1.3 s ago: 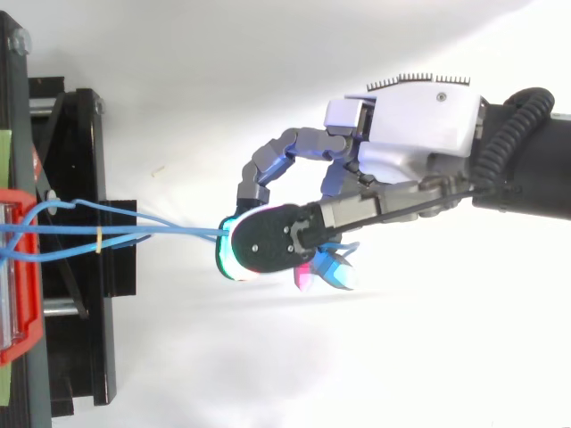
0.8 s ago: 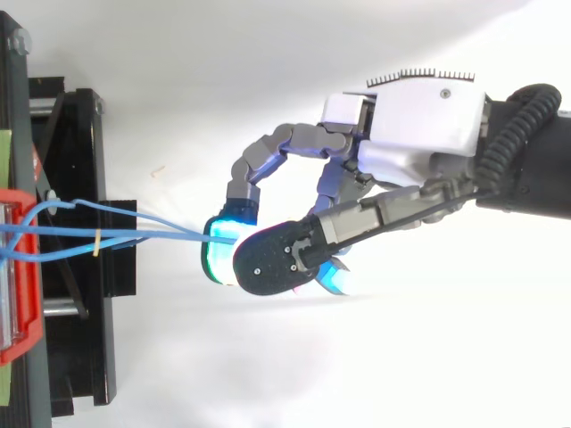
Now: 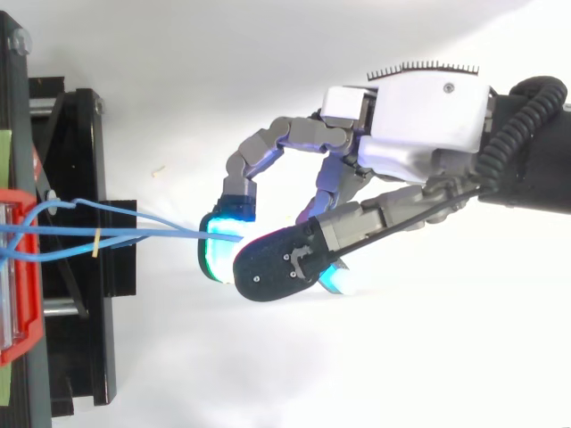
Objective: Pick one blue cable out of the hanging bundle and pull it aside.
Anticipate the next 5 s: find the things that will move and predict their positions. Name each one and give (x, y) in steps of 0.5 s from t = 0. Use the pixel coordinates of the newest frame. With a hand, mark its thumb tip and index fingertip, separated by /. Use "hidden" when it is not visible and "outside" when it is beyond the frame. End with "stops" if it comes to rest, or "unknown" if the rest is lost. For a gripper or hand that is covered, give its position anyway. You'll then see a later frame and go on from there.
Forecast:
blue cable: (177, 234) (186, 220) (203, 206) (215, 198) (212, 200) (207, 197) (208, 195) stops
robot hand: (242, 279)/(222, 273) (265, 254)/(248, 249) (309, 225)/(288, 224) (338, 210)/(314, 210) (340, 214)/(313, 214) (340, 213)/(308, 213) (344, 205)/(312, 205) (347, 197)/(317, 197) (350, 193)/(319, 193) stops

